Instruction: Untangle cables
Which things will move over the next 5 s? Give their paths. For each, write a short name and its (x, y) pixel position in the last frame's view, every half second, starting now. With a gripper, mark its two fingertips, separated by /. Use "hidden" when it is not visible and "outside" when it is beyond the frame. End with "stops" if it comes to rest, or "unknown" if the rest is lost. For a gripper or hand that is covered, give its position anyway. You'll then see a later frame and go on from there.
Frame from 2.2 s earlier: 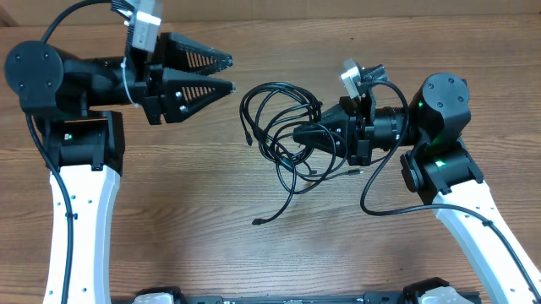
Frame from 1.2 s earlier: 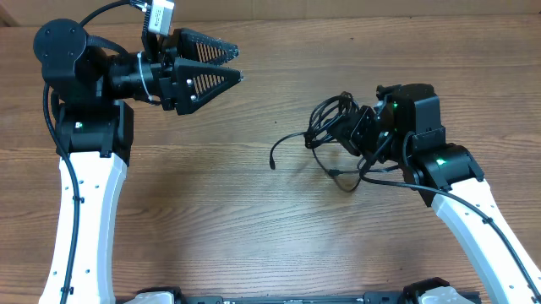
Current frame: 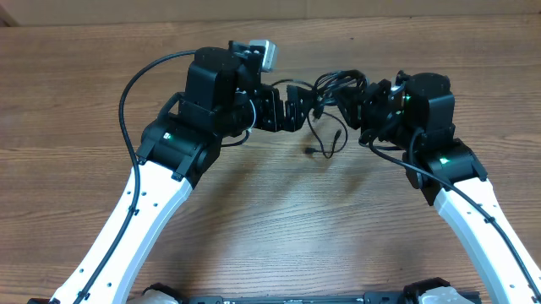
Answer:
black cable: (328, 95) (329, 85) (328, 78) (326, 81) (325, 84) (324, 88) (323, 91) (287, 98) (263, 93) (260, 98) (262, 106)
black cable: (334, 106) (339, 96) (339, 87) (334, 88) (331, 90) (329, 93) (328, 95) (293, 116) (274, 108) (275, 110) (281, 117)
black cable: (336, 110) (341, 100) (341, 91) (336, 91) (332, 92) (331, 95) (330, 98) (294, 111) (276, 108) (279, 113) (285, 121)
robot's left gripper: (274, 91)/(314, 97) (277, 110)/(317, 104) (295, 109)/(313, 149) (311, 92)/(316, 133) (313, 95)/(317, 133) (316, 105)/(319, 128) (318, 113)/(318, 113) (297, 102)/(297, 102) (257, 78)/(257, 78) stops
robot's right gripper: (334, 91)/(334, 91) (341, 76)/(341, 76) (335, 75)/(335, 75) (327, 81)/(327, 81) (324, 82)/(324, 83) (321, 84)/(321, 84) (320, 81)/(321, 91) (328, 70)/(335, 98) (321, 84)/(333, 102) (312, 100)/(321, 111) (294, 114)/(300, 120)

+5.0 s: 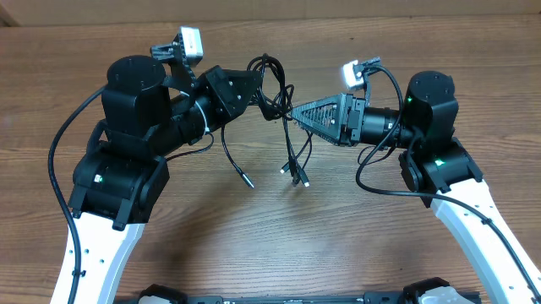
black cable: (262, 106) (265, 111) (267, 113) (267, 113) (268, 114) (268, 117) (266, 123) (264, 124) (263, 120) (263, 116) (269, 114)
black cable: (281, 117) (283, 118) (286, 121) (286, 120) (286, 121) (286, 124) stops
black cable: (285, 121) (287, 122) (289, 124) (290, 123) (290, 125) (289, 127) stops
robot's left gripper: (258, 76)/(258, 76) (255, 75)/(255, 75) (257, 76)/(257, 76) (256, 75)/(256, 75) (256, 75)/(256, 75) (259, 77)/(259, 77) (263, 84)/(263, 84) (263, 85)/(263, 85) (263, 84)/(263, 84) (263, 84)/(263, 84) (268, 90)/(268, 90)
robot's right gripper: (294, 114)/(300, 120) (304, 125)/(305, 114) (302, 128)/(308, 119) (307, 112)/(322, 108) (303, 132)/(314, 112) (297, 152)/(302, 123) (293, 144)/(298, 117) (294, 150)/(297, 129) (271, 176)/(271, 155) (268, 159)/(272, 147) (290, 121)/(304, 118)

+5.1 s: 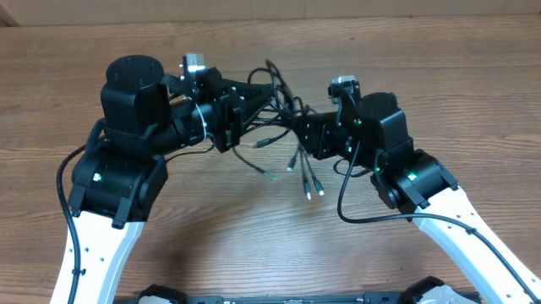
black cable: (270, 113) (281, 95) (233, 93) (278, 101) (297, 117) (310, 120) (286, 122) (272, 140) (263, 161) (254, 182) (252, 187)
black cable: (286, 127) (296, 103) (235, 111) (274, 123) (293, 147) (316, 149) (302, 174) (279, 187) (255, 196) (231, 204) (227, 206)
black cable: (290, 130) (304, 106) (235, 117) (276, 128) (294, 141) (316, 141) (311, 175) (298, 189) (284, 196) (271, 204) (268, 205)
robot's left gripper: (273, 90)/(273, 90) (272, 90)/(272, 89) (244, 82)/(244, 82) (275, 100)/(275, 100) (295, 120)/(295, 120) (291, 118)/(291, 118) (249, 100)/(249, 100) (247, 98)/(247, 98) (198, 96)/(216, 97) (191, 124)/(230, 124) (220, 155)/(257, 165)
robot's right gripper: (295, 122)/(309, 120) (329, 126)/(343, 128) (301, 134)/(313, 131) (294, 110)/(304, 107) (295, 112)/(307, 111) (322, 120)/(340, 125) (367, 118)/(386, 129) (352, 118)/(374, 127) (340, 123)/(362, 129) stops

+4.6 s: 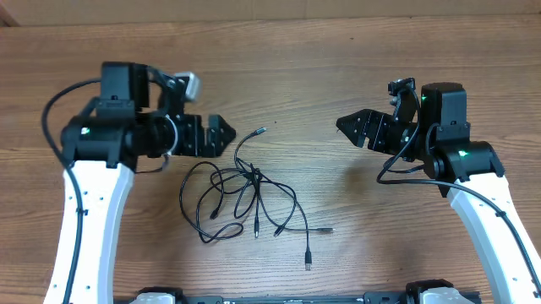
black cable: (252, 187) (252, 187) (252, 187) (252, 187) (253, 185) (278, 152) (302, 126) (323, 136) (313, 133) (280, 124) (247, 114)
black cable: (227, 206) (227, 206) (227, 206) (227, 206) (228, 205) (260, 174) (286, 164) (305, 184) (303, 190) (281, 189) (259, 188)
black cable: (268, 205) (268, 205) (268, 205) (268, 205) (269, 204) (288, 173) (306, 150) (319, 166) (312, 171) (289, 168) (267, 166)
robot's left gripper: (196, 131)/(234, 134) (227, 164)/(258, 171) (244, 178)/(257, 181) (245, 183)/(253, 185) (253, 191)/(253, 191) (289, 139)/(290, 139) (310, 95)/(310, 95) (349, 117)/(349, 117) (266, 73)/(266, 73) (208, 54)/(209, 55) (214, 34)/(214, 35)
robot's right gripper: (340, 123)/(362, 129) (339, 123)/(363, 129) (339, 123)/(363, 129) (339, 123)/(363, 129) (339, 123)/(363, 129) (336, 125)/(359, 129) (321, 124)/(341, 120) (302, 133)/(322, 128) (322, 134)/(347, 135) (312, 131)/(336, 130) (271, 152)/(285, 138)

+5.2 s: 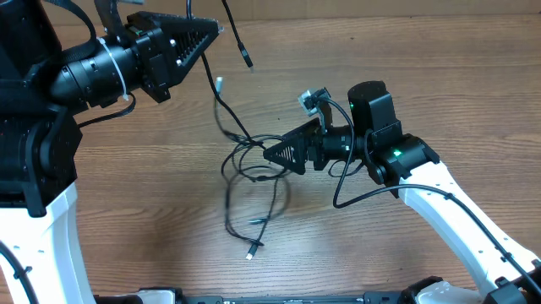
black cable: (233, 110) (246, 113) (265, 111) (289, 107) (309, 102) (314, 95) (245, 77) (190, 64) (190, 71) (190, 69) (162, 79)
black cable: (250, 187) (255, 190) (264, 188) (275, 178) (285, 173) (294, 171) (302, 158) (316, 148) (347, 152) (356, 153) (375, 157)
black cable: (258, 165) (259, 166) (264, 166) (271, 161) (280, 159) (292, 157) (315, 140) (341, 128) (380, 133) (397, 137) (424, 143)
robot's left gripper: (215, 28)/(215, 28) (241, 34)/(241, 34) (292, 43)/(292, 43) (307, 48)/(307, 49) (341, 68)/(341, 69) (330, 35)/(330, 35) outside outside outside outside outside
robot's right gripper: (267, 153)/(284, 138) (266, 146)/(285, 134) (267, 143)/(287, 133) (268, 133)/(292, 124) (270, 128)/(298, 127) (282, 140)/(315, 143) (308, 147)/(344, 152) (360, 136)/(394, 151) (411, 142)/(444, 164) (439, 140)/(471, 166) (470, 146)/(496, 177)

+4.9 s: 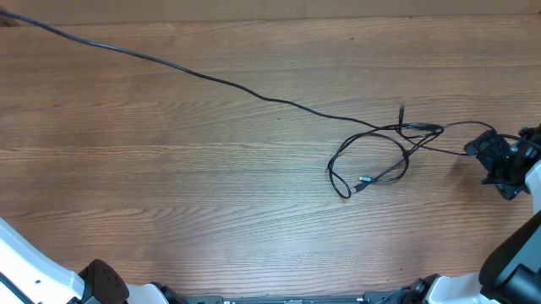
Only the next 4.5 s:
black cable: (184, 70) (72, 117) (49, 88) (64, 102) (71, 116) (74, 128) (79, 137) (86, 136) stops
robot's left gripper: outside outside outside outside (3, 98)/(3, 98) (19, 145)/(19, 145) (26, 155)/(26, 154) (63, 160)/(35, 138) (52, 175)/(32, 147) (21, 134)/(56, 106)
robot's right gripper: (470, 147)/(496, 178) (470, 144)/(496, 175) (444, 139)/(465, 166) (425, 135)/(443, 156) (399, 134)/(419, 151) stops

